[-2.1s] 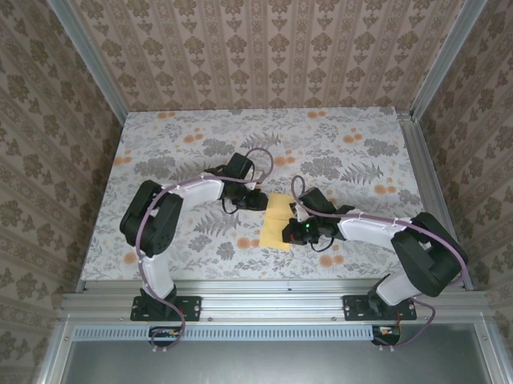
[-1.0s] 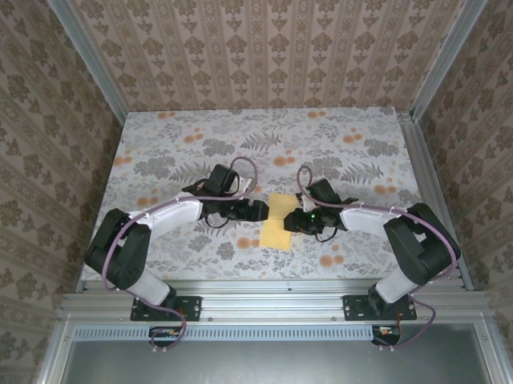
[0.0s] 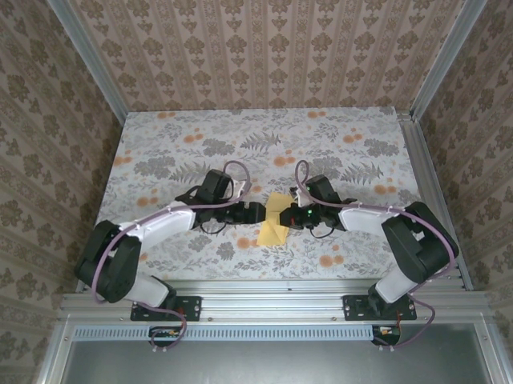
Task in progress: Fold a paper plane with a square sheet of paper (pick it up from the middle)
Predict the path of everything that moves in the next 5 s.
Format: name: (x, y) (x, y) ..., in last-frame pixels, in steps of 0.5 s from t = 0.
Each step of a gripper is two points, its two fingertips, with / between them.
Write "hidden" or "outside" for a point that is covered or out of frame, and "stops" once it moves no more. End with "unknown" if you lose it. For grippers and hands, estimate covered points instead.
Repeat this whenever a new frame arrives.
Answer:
yellow paper sheet: (276, 219) (271, 214) (268, 209) (270, 205) (272, 201) (271, 200) (271, 200) (272, 196) (273, 193) (273, 190) (291, 189)
robot's left gripper: (249, 218)/(265, 216) (249, 212)/(262, 207) (255, 204)/(264, 197) (263, 197)/(267, 193) (264, 197)/(267, 194) (265, 197)/(265, 197) (264, 197)/(265, 197) (266, 192)/(266, 192) (267, 190)/(267, 189) (266, 191)/(267, 190) (263, 194)/(267, 190)
robot's right gripper: (277, 223)/(278, 223) (273, 212)/(273, 212) (272, 207)/(272, 207) (271, 206)/(271, 207) (273, 206)/(273, 206) (275, 207)/(275, 207) (280, 209)/(286, 214) (274, 208)/(280, 216) (273, 205)/(277, 211) (276, 203)/(278, 206) (278, 205)/(279, 206)

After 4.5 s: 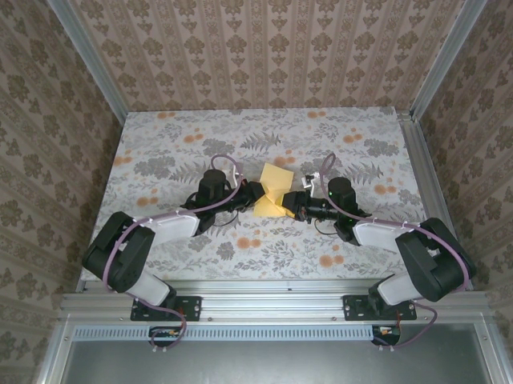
yellow paper sheet: (273, 190) (291, 189) (308, 188) (301, 197) (280, 210) (271, 214) stops
robot's left gripper: (266, 191)/(267, 190) (263, 194)/(267, 190) (250, 189)/(261, 183) (231, 192)/(244, 185) (219, 201)/(232, 193) (219, 207)/(232, 199) (245, 209)/(254, 206) (256, 215)/(263, 215) (256, 217)/(262, 217) stops
robot's right gripper: (276, 203)/(278, 206) (278, 205)/(279, 206) (301, 205)/(301, 205) (314, 208)/(315, 208) (277, 227)/(282, 225) (264, 228)/(276, 226) (290, 221)/(301, 222) (287, 222)/(298, 224) (284, 224)/(296, 227) (282, 226)/(293, 229) (279, 226)/(291, 229)

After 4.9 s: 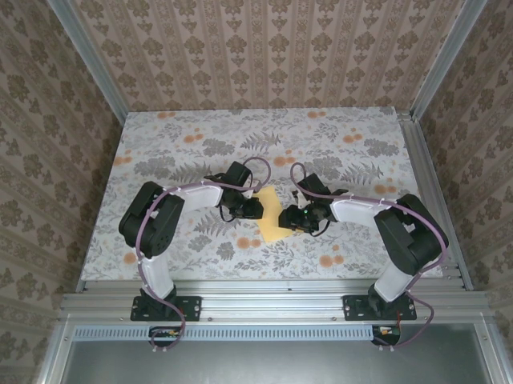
robot's right gripper: (280, 226)/(292, 229) (272, 222)/(283, 226) (272, 214)/(281, 220) (274, 211)/(282, 217) (280, 220)/(284, 223) (281, 222)/(281, 222) (273, 220)/(273, 221) (269, 219)/(270, 219) (268, 221)/(269, 221) stops

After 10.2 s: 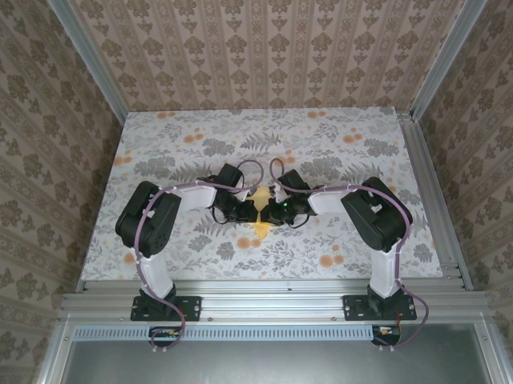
robot's right gripper: (260, 222)/(261, 222) (264, 223)/(265, 223) (272, 220)/(273, 220) (268, 217)/(269, 217) (274, 213)/(275, 213) (282, 207)/(283, 207) (287, 207)/(288, 207) (267, 227)/(267, 227) (264, 231)/(265, 231) (264, 236)/(264, 236) (260, 233)/(260, 233)

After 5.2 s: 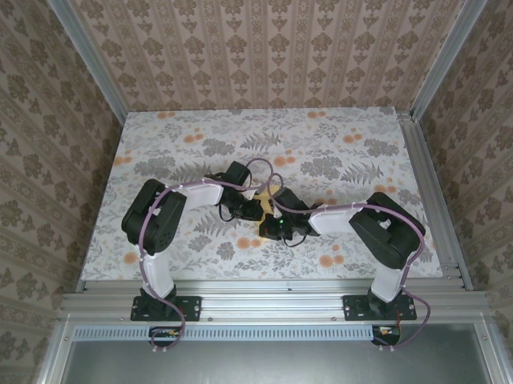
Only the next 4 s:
robot's right gripper: (260, 235)/(260, 235) (260, 245)/(261, 245) (282, 229)/(282, 229) (282, 212)/(287, 215) (278, 208)/(283, 211) (278, 210)/(284, 213) (275, 207)/(280, 210) (271, 209)/(275, 210) (272, 214)/(273, 214)

